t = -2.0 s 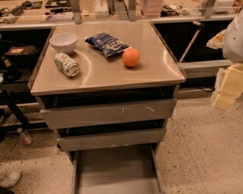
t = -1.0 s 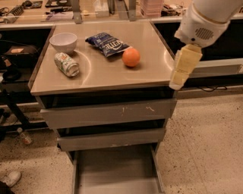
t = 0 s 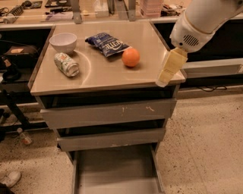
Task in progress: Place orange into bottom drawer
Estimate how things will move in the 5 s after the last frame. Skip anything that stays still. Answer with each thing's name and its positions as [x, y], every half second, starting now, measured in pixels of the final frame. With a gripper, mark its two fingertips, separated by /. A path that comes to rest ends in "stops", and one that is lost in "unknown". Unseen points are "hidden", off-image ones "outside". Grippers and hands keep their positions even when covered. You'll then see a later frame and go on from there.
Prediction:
robot gripper: [160, 85]/[161, 77] [151, 77]/[153, 69] [141, 70]/[144, 62] [134, 66]/[136, 57] [129, 68]/[132, 57] [124, 70]/[128, 58] [120, 71]/[125, 58] [121, 69]/[126, 59] [123, 67]/[126, 59] [124, 64]/[127, 57] [125, 62]/[128, 55]

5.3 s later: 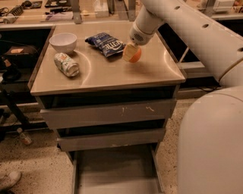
orange: [132, 53] [145, 52] [155, 63] [163, 77] [171, 91] [176, 101] [170, 116] [162, 137] [158, 149] [154, 155] [151, 157]
robot gripper: [126, 60]/[129, 53] [136, 59]/[140, 52] [144, 69]/[149, 63] [151, 83]/[157, 76] [158, 97]/[165, 90] [162, 107]/[170, 100] [157, 121]/[166, 115] [151, 140]/[159, 137] [146, 150]/[155, 149] [143, 156]/[152, 156] [141, 157]/[149, 158]

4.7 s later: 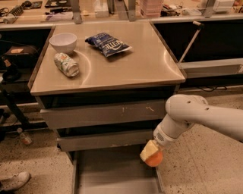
orange: [153, 157] [150, 157] [147, 157] [144, 159] [135, 165] [127, 169] [123, 173] [121, 177] [119, 180] [118, 178] [117, 175]
robot gripper: [142, 158]/[151, 158] [140, 156]/[148, 158] [138, 155]/[146, 159] [135, 156]/[142, 161] [128, 161]/[134, 167] [120, 165]/[126, 172] [116, 168]/[123, 175] [114, 172]/[120, 179] [112, 175]/[119, 182] [111, 173]/[118, 180] [111, 170]/[118, 177]

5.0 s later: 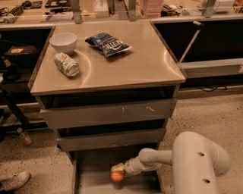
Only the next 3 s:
orange: [117, 175] [117, 175] [117, 174] [115, 173] stops

